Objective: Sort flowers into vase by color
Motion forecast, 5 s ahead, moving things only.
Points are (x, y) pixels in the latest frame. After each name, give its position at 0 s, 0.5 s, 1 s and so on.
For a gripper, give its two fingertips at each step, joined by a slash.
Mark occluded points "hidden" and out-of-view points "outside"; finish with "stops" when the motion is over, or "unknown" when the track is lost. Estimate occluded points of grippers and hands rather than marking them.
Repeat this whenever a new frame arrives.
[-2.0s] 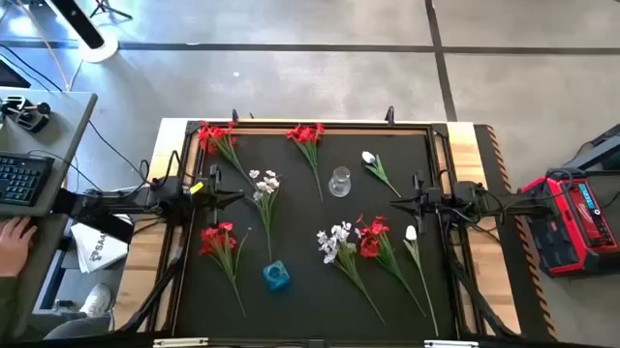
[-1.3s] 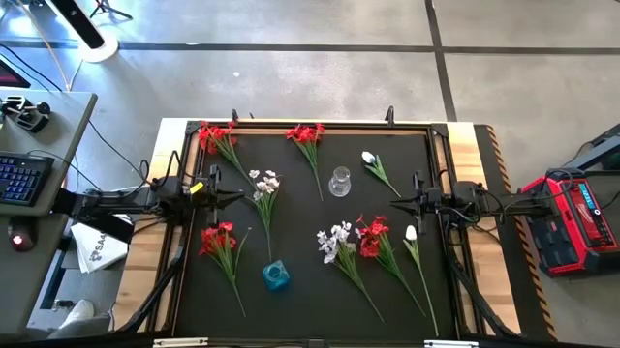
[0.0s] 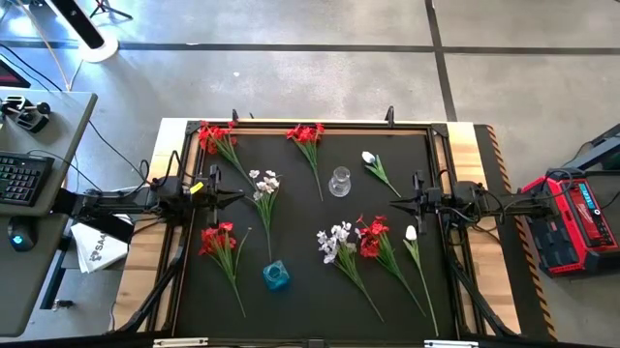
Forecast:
right gripper: (389, 201)/(389, 204) (389, 201)/(389, 204) (389, 201)/(389, 204) (389, 201)/(389, 204) (391, 200)/(391, 203) (398, 192)/(398, 195) (394, 178)/(394, 181) (384, 168)/(382, 176) (378, 163)/(371, 180) (379, 166)/(367, 181) (379, 171)/(371, 177)

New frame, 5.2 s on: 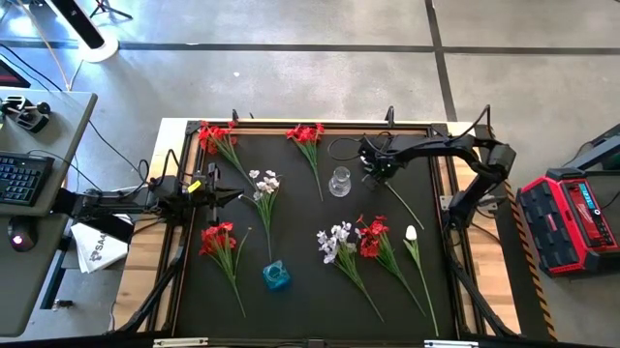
white tulip: (386, 181) (386, 156) (376, 133) (365, 149) (350, 150) (339, 155) (329, 160) (323, 163) stops
left gripper: (244, 189)/(244, 192) (244, 189)/(244, 192) (244, 189)/(244, 192) (244, 189)/(244, 192) (244, 189)/(244, 192) (244, 189)/(244, 192) (244, 189)/(244, 192) (240, 179)/(241, 182) (233, 160)/(236, 164) (229, 158)/(237, 167) (222, 154)/(239, 165)
right gripper: (378, 172)/(374, 175) (380, 146)/(376, 149) (375, 133)/(373, 136) (364, 149)/(362, 152) (348, 151)/(346, 154) (350, 146)/(344, 154) (353, 144)/(345, 157) (356, 167)/(351, 184) (339, 212)/(337, 228) (328, 218)/(326, 235) (325, 218)/(325, 236)

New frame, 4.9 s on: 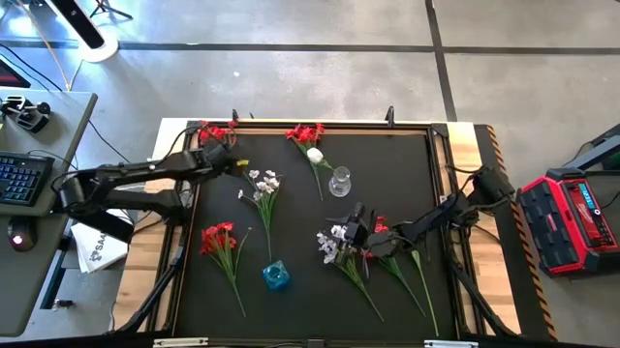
red flower bunch: (226, 150) (226, 150) (226, 148) (236, 134) (230, 138) (187, 182) (190, 216) (226, 233) (263, 243) (277, 256) (284, 269)
left gripper: (222, 152)/(238, 169) (224, 162)/(241, 155) (230, 158)/(235, 156) (235, 146)/(238, 147) (229, 152)/(232, 154) (202, 194)/(204, 196) (208, 223)/(207, 227) (235, 246)/(234, 250) (262, 257)/(261, 261) (271, 254)/(265, 269) (269, 246)/(259, 268)
right gripper: (325, 218)/(325, 236) (325, 218)/(325, 236) (325, 218)/(325, 236) (337, 230)/(334, 250) (346, 240)/(343, 262) (348, 245)/(347, 266) (347, 247)/(347, 269) (346, 252)/(346, 275) (344, 257)/(344, 280) (342, 256)/(343, 280) (355, 244)/(352, 267)

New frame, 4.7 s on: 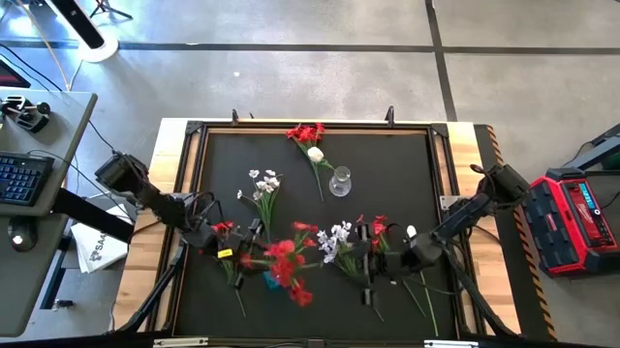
white flower bunch: (346, 261) (346, 261) (346, 261) (346, 261) (346, 261) (347, 260) (348, 259) (346, 257) (338, 257) (335, 253) (347, 222)
left gripper: (275, 249)/(264, 275) (263, 243)/(254, 262) (258, 244)/(249, 263) (256, 245)/(248, 264) (260, 244)/(251, 263) stops
right gripper: (340, 254)/(343, 278) (367, 236)/(359, 256) (350, 266)/(346, 283) (355, 266)/(342, 279) (359, 264)/(344, 275) (356, 268)/(347, 275) (354, 270)/(350, 273) (355, 270)/(351, 273) (351, 270)/(348, 273) (351, 268)/(348, 270) (356, 242)/(354, 245)

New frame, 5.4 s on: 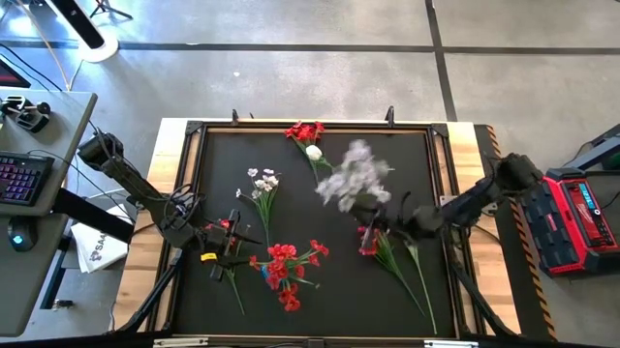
white flower bunch: (357, 189) (360, 129) (350, 134) (342, 142) stops
red flower bunch: (224, 254) (224, 254) (224, 254) (224, 254) (224, 254) (224, 254) (224, 254) (224, 254) (224, 254) (226, 252) (235, 248)
left gripper: (262, 244)/(252, 263) (262, 244)/(252, 263) (262, 244)/(252, 263) (262, 244)/(252, 263) (262, 244)/(252, 263) (262, 236)/(256, 255) (251, 237)/(254, 254) (227, 260)/(240, 270) (220, 268)/(238, 268) (227, 268)/(233, 268) (231, 264)/(235, 265)
right gripper: (353, 210)/(351, 213) (347, 148)/(345, 151) (344, 155)/(342, 158) (344, 157)/(338, 164) (354, 161)/(342, 174) (358, 190)/(348, 204) (347, 227)/(341, 243) (342, 231)/(336, 247) (338, 239)/(336, 256) (342, 254)/(341, 273) (346, 265)/(345, 284)

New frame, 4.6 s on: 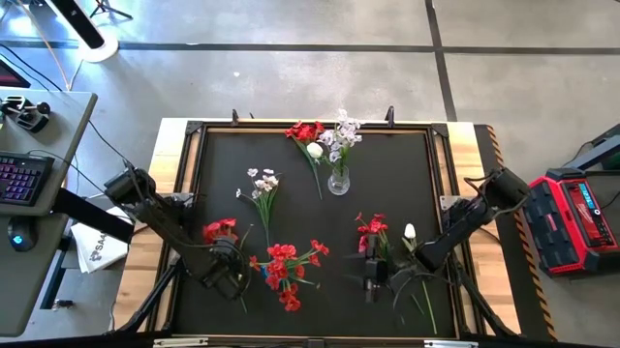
red flower bunch: (227, 251) (237, 247) (242, 219) (251, 250) (260, 280) (245, 266) (231, 251) (242, 257) (250, 254) (260, 258) (261, 257)
left gripper: (229, 268)/(232, 268) (232, 263)/(235, 264) (235, 237)/(239, 239) (245, 257)/(247, 260) (254, 277)/(254, 281) (249, 269)/(249, 273) (245, 261)/(244, 265) (254, 264)/(253, 268) (259, 256)/(255, 270) (249, 242)/(245, 262) (234, 242)/(231, 265)
right gripper: (343, 257)/(342, 276) (347, 267)/(346, 286) (358, 262)/(356, 282) (352, 254)/(349, 274) (346, 246)/(342, 265) (347, 248)/(343, 268) (349, 251)/(344, 271) (346, 246)/(343, 265) (345, 252)/(342, 272) (350, 261)/(345, 281) (380, 253)/(370, 268)

